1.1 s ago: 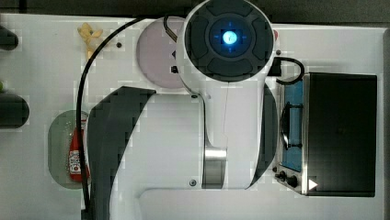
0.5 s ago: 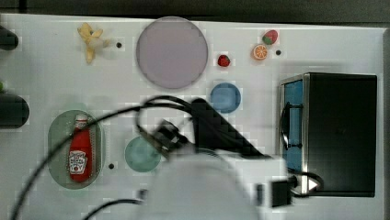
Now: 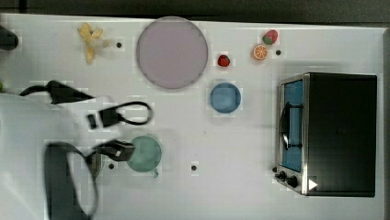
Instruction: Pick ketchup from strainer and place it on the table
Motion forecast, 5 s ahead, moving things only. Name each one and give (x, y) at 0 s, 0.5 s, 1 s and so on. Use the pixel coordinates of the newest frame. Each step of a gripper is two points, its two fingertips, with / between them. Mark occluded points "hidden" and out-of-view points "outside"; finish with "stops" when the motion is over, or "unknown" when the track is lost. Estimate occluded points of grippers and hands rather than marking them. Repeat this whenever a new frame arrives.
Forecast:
red ketchup bottle: hidden (80, 150) (80, 150) (80, 150) (80, 149) (78, 146) (77, 141) (79, 125) (171, 100) (239, 114) hidden
gripper: (123, 147)/(87, 130) (75, 153)/(41, 149) (72, 147)/(41, 146) (88, 153)/(60, 150) (92, 160)/(67, 157) (85, 158)/(67, 155) (78, 158)/(58, 152) (84, 141)/(61, 136) (180, 113)/(159, 104) (248, 133)/(230, 121) (225, 131)/(208, 123)

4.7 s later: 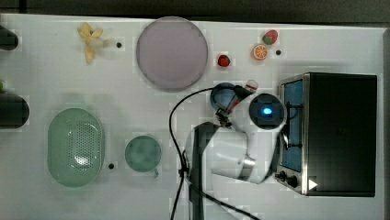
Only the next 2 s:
red ketchup bottle: (234, 114) hidden hidden hidden (211, 122)
small blue bowl: (225, 98) (223, 101) (220, 102) (217, 102) (214, 102)
gripper: (243, 132)/(226, 121) (215, 137)/(198, 130) (218, 139)/(195, 129) (233, 119)/(203, 102) (243, 99)/(206, 72)

